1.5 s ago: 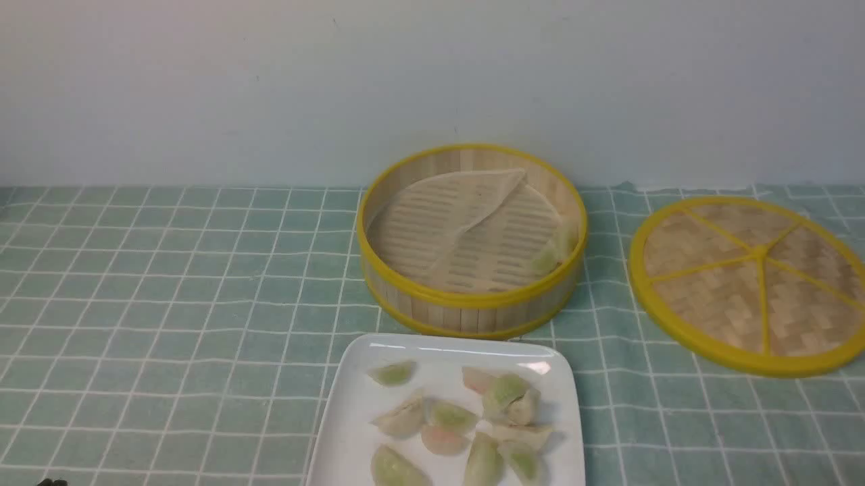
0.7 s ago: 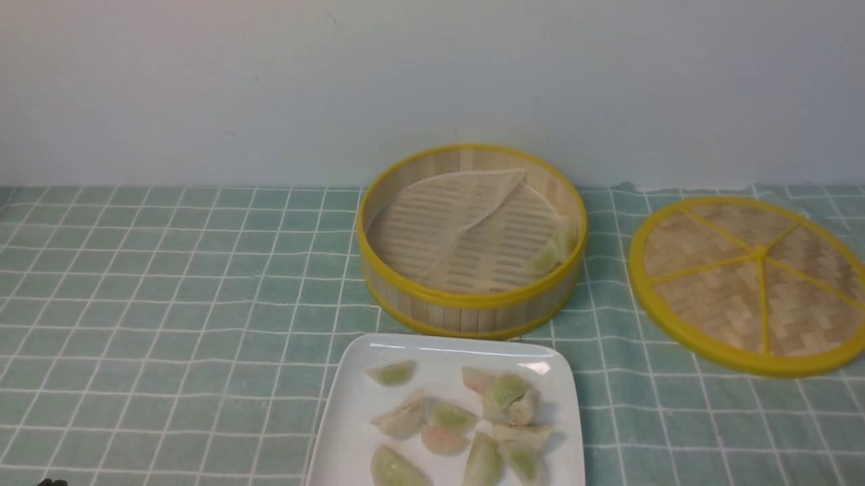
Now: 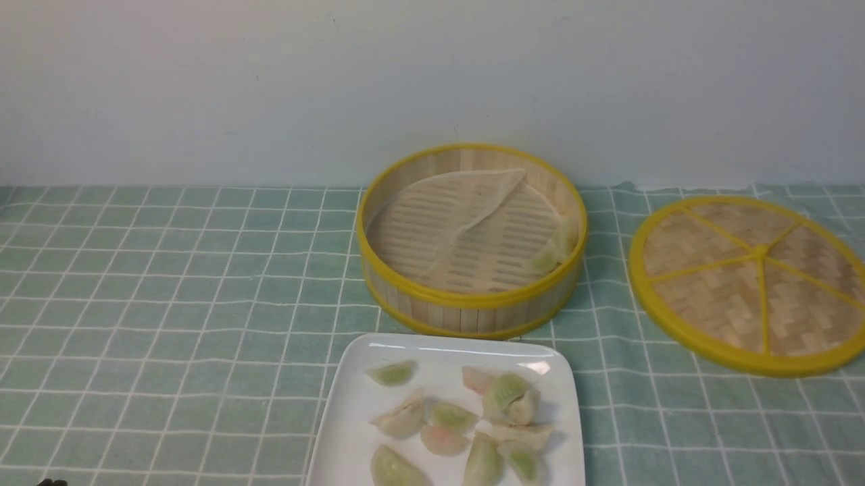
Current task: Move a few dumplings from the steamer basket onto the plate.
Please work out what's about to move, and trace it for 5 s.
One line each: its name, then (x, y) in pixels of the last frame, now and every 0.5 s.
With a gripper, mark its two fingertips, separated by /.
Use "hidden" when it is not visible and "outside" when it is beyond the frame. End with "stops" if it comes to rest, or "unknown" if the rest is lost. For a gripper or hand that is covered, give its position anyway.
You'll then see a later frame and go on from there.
pale green dumpling: (564, 243) (564, 243) (564, 243) (564, 243) (563, 244) (556, 247) (537, 252) (534, 254) (530, 258) (504, 191) (460, 385)
pale green dumpling: (543, 262) (543, 262) (543, 262) (543, 262) (543, 262) (539, 262) (519, 265) (528, 265) (524, 270) (507, 281) hidden
robot's right gripper: outside (839, 274)/(840, 274) (636, 215)/(637, 215) (543, 222)/(569, 212) (509, 249)/(554, 233) (520, 256)/(563, 246) (510, 238)/(511, 238) (507, 214)/(524, 206) (508, 253)/(530, 242) (490, 169)/(506, 164) (456, 414)/(471, 401)

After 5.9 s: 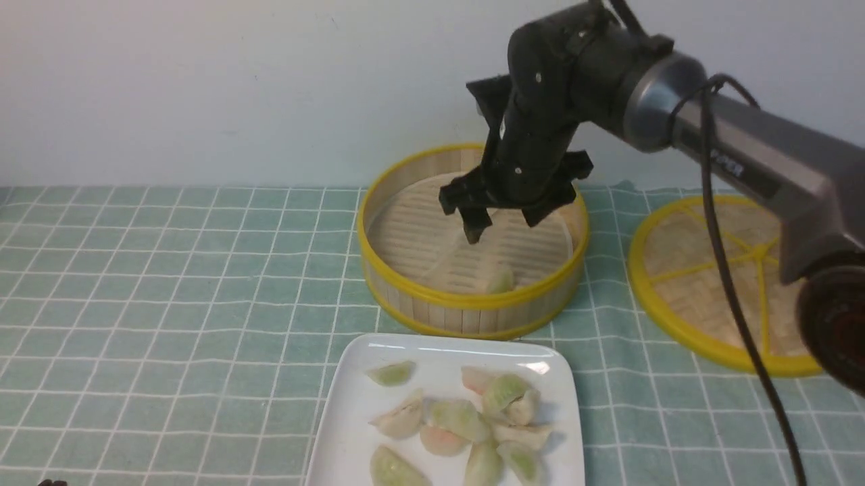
pale green dumpling: (500, 281) (505, 282) hidden hidden hidden (443, 394) stops
robot's right gripper: (467, 238)/(519, 223) (479, 301)/(522, 287) (492, 219)/(510, 214) (485, 373)/(501, 364) (425, 347)/(472, 327) (633, 148)/(634, 148) outside outside outside outside outside

